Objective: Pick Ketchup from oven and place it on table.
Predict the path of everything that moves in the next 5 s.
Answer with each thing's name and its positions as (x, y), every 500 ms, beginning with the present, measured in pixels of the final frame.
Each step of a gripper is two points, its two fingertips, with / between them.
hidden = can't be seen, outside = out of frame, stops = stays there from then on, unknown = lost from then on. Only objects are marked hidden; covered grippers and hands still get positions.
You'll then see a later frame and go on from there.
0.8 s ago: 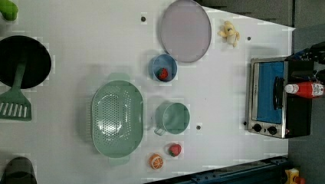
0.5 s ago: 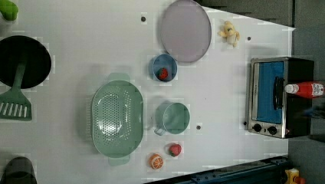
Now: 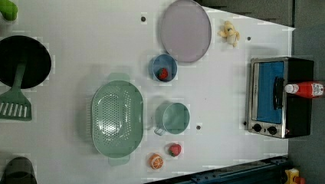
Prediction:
red ketchup bottle: (306, 89) (306, 89) (306, 89) (306, 89) (307, 86) (307, 90) (309, 87) (315, 84) (316, 76) (290, 74) (259, 82)
black robot gripper: outside (321, 91)/(323, 110) (321, 90)/(323, 108) (318, 87)/(323, 106) (313, 80)/(313, 102) (311, 81)/(312, 104) (313, 79)/(314, 99) (318, 76)/(320, 94) (314, 65)/(323, 83) (282, 59)/(302, 78) (250, 68)/(270, 85)

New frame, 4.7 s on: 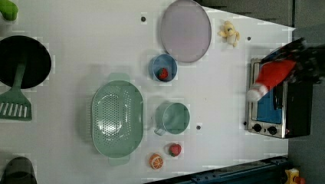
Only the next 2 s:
red ketchup bottle: (272, 77) (248, 86) (225, 95) (209, 101) (208, 96)
black robot gripper: (262, 62)/(284, 80) (241, 73)/(258, 90) (219, 85)/(233, 100) (207, 90)/(219, 107) (237, 72)/(248, 93)

